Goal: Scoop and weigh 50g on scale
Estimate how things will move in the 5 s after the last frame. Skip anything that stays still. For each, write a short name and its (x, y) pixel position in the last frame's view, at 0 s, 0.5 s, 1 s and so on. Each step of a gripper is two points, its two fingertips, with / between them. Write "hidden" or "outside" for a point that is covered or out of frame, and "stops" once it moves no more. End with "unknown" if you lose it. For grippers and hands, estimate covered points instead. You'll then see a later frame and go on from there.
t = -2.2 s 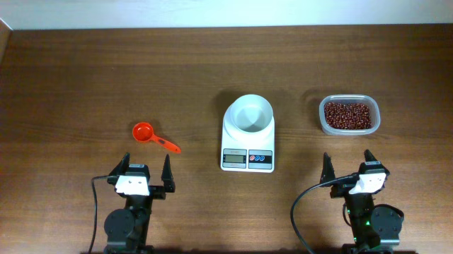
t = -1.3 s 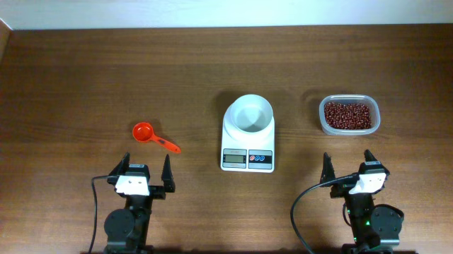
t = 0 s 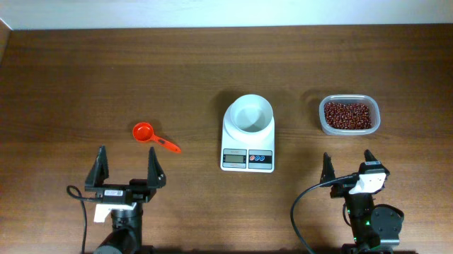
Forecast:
orange measuring scoop: (154, 138) (154, 138) (154, 138) (154, 138) (154, 138) (154, 138) (154, 138) (152, 140) (153, 144) (153, 148) (156, 154)
robot's left gripper: (105, 145)/(151, 146) (54, 162)/(114, 153) (26, 92)/(94, 84) (73, 93)/(125, 93) (103, 117)/(144, 110) (117, 147)/(142, 120) (129, 155)/(141, 136) (128, 148)/(138, 133) (132, 134)/(143, 124) (137, 139)/(142, 136) (141, 152)/(141, 152)

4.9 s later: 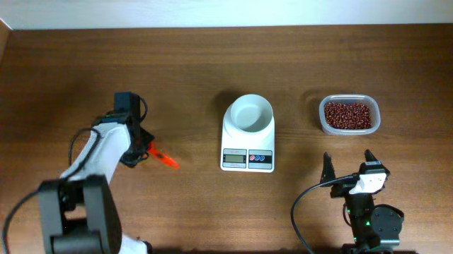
orange measuring scoop: (154, 152) (167, 161) (174, 170) (176, 172) (201, 174) (216, 176) (230, 178) (236, 179) (236, 179) (265, 171) (311, 157)
robot's left gripper: (138, 154)/(138, 154) (165, 168)/(165, 168) (165, 177)/(165, 177) (150, 173)/(150, 173) (183, 184)/(183, 184) (207, 181)/(207, 181) (218, 184)/(218, 184) (219, 185)/(219, 185) (218, 188)/(221, 182) (216, 194)/(223, 176) (233, 171)/(233, 170)
robot's right gripper: (327, 153)/(365, 151) (327, 153)/(365, 151) (292, 181)/(299, 174) (287, 176)/(294, 174) (242, 184)/(251, 181) (237, 182)/(245, 182) (239, 182)/(243, 183) (239, 179)/(240, 179) (240, 180)/(240, 180) (268, 174)/(268, 174) (316, 162)/(316, 162)

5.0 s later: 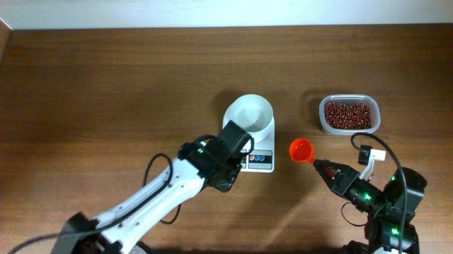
orange measuring scoop: (311, 157) (313, 155) (323, 150) (333, 145) (334, 145) (333, 145) (332, 146) (331, 147) (313, 152) stops
robot's left gripper: (233, 171)/(233, 170) (252, 163)/(252, 163) (251, 156)/(251, 156) (252, 158)/(252, 158) (253, 156)/(253, 156) (252, 156)/(252, 156) (255, 156)/(255, 156) (188, 147)/(227, 147) (159, 148)/(200, 146) (176, 136)/(210, 166) (183, 142)/(206, 181)
robot's right gripper: (316, 162)/(316, 162) (317, 160)/(317, 160) (327, 151)/(327, 151) (336, 148)/(336, 148) (336, 148)/(336, 148) (336, 148)/(336, 148) (336, 148)/(336, 148) (334, 150)/(334, 150) (317, 155)/(317, 155) stops

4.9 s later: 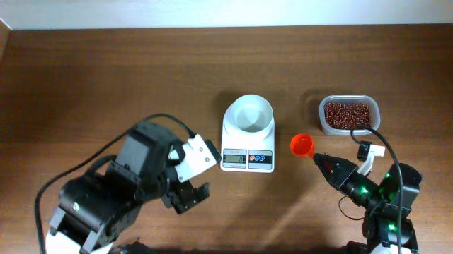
orange measuring scoop: (311, 154) (311, 154) (311, 154) (311, 154) (311, 154) (311, 154) (312, 162) (313, 169) (343, 150) (365, 135) hidden
robot's left gripper: (183, 145)/(207, 184) (185, 140)/(204, 178) (177, 142)/(194, 179) (178, 143)/(195, 180) (175, 142)/(192, 179) (177, 145)/(194, 181) (181, 146)/(197, 182) stops
robot's right gripper: (316, 156)/(316, 156) (316, 156)/(316, 156) (316, 156)/(316, 156) (316, 156)/(316, 156) (316, 156)/(316, 156) (316, 156)/(316, 156) (315, 157)/(315, 157) (316, 161)/(316, 161) (337, 157)/(337, 157) (371, 126)/(372, 126) (361, 115)/(361, 115)

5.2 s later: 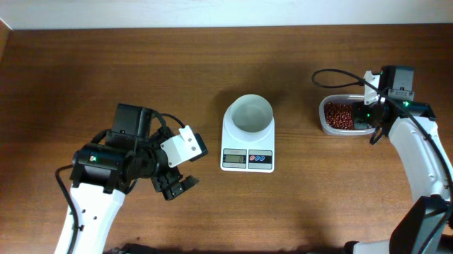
orange measuring scoop: hidden hidden hidden (366, 118) (374, 116) (368, 108) (341, 103) (293, 103) (270, 105) (266, 107) (260, 109)
robot's right gripper: (364, 114)/(364, 114) (359, 120)/(359, 120) (358, 121)/(358, 121) (369, 122)/(370, 122) (377, 117)/(377, 117) (373, 110)/(373, 110) (342, 104)/(342, 104) (293, 100)/(293, 100) (273, 105)/(273, 105) (272, 106)/(272, 106) (266, 109)/(266, 109)

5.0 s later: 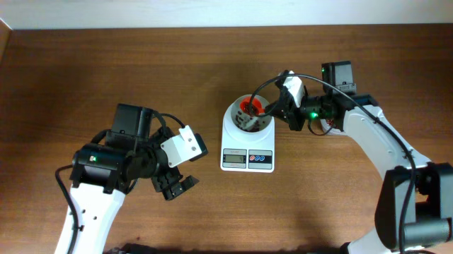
orange measuring scoop: (260, 109) (257, 111) (260, 107) (261, 106) (261, 104) (262, 101) (327, 119) (331, 147) (332, 145) hidden (364, 115)
robot's right gripper: (266, 109)/(266, 109) (264, 111)/(264, 111) (267, 106)/(267, 106) (266, 106)/(266, 106) (267, 106)/(267, 106) (269, 102)/(269, 102) (329, 119)/(329, 119) (330, 148)/(330, 148) (339, 137)/(340, 137) (358, 116)/(359, 116) (370, 119)/(370, 119)

